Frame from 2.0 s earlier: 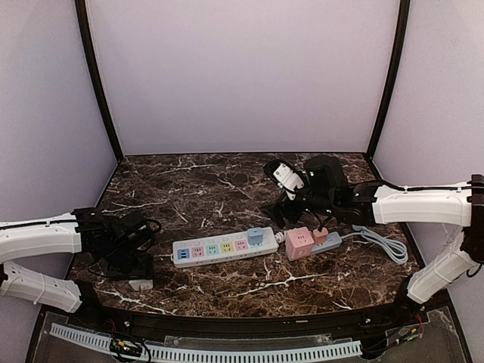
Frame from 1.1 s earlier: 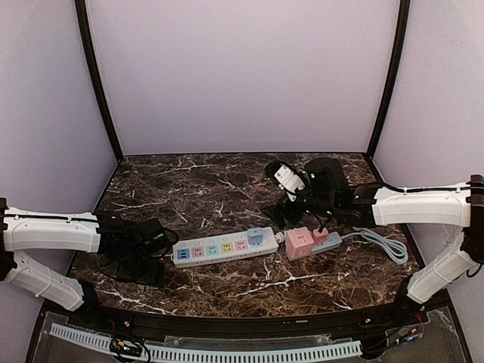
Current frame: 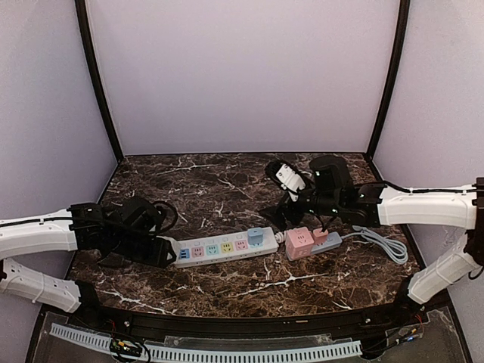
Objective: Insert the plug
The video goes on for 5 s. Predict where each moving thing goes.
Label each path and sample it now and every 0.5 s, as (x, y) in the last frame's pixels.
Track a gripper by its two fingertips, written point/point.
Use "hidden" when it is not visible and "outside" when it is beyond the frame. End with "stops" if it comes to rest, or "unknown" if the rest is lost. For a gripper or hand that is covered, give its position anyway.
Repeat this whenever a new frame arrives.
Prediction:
white cube plug adapter: (168, 249) (202, 234) (247, 243) (250, 246) (250, 247) (249, 248) (248, 246) (248, 241) (253, 236) (265, 226) (278, 211)
robot's left gripper: (157, 255)/(174, 258) (194, 236)/(208, 243) (240, 242)/(246, 256) (249, 247)/(247, 263) (249, 245)/(245, 262) (249, 245)/(245, 262) (248, 245)/(244, 261) (247, 240)/(243, 256) (247, 237)/(244, 254) (228, 233)/(233, 260) (217, 233)/(230, 255)
robot's right gripper: (260, 212)/(278, 187) (255, 219)/(266, 190) (263, 240)/(270, 212) (260, 250)/(265, 222) (254, 258)/(257, 232) (251, 259)/(253, 236) (248, 259)/(250, 236) (245, 257)/(248, 234) (245, 250)/(248, 235) (261, 238)/(267, 222) (284, 203)/(295, 190)

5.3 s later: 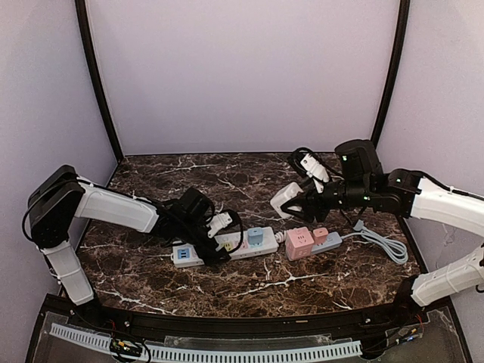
white cube plug adapter: (287, 200) (289, 198) (291, 197) (295, 195) (283, 188) (258, 201) (243, 223) (240, 234) stops
robot's left gripper: (216, 236)/(228, 259) (219, 236)/(228, 255) (221, 241)/(238, 255) (224, 243)/(247, 257) (206, 212)/(232, 224) (174, 213)/(200, 221) (166, 212)/(192, 218) (160, 209)/(187, 215) stops
robot's right gripper: (283, 206)/(293, 193) (283, 205)/(293, 193) (285, 201)/(296, 190) (289, 200)/(301, 190) (283, 189)/(296, 181) (249, 193)/(265, 187) (235, 230)/(250, 221) (233, 241)/(247, 231) stops

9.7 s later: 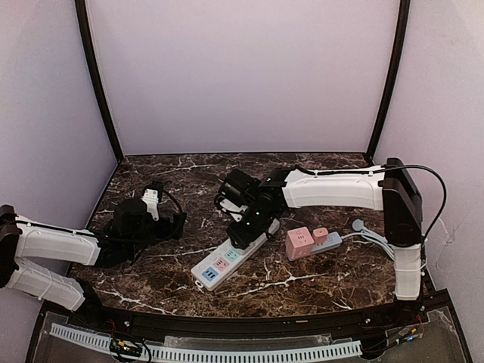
robot's left gripper: (158, 209)/(185, 214) (158, 209)/(185, 214) (159, 209)/(186, 215) (159, 209)/(186, 215) (159, 209)/(186, 215) (160, 211)/(187, 217) (163, 210)/(189, 217) (168, 210)/(193, 218) (132, 178)/(162, 180) (100, 200)/(128, 201) (97, 193)/(124, 191)
robot's right gripper: (235, 244)/(249, 233) (236, 244)/(248, 233) (236, 244)/(250, 234) (236, 245)/(249, 234) (236, 246)/(249, 235) (236, 245)/(249, 235) (234, 245)/(252, 232) (222, 214)/(248, 194) (302, 152)/(331, 146) (357, 176)/(384, 179) (365, 192)/(392, 195)

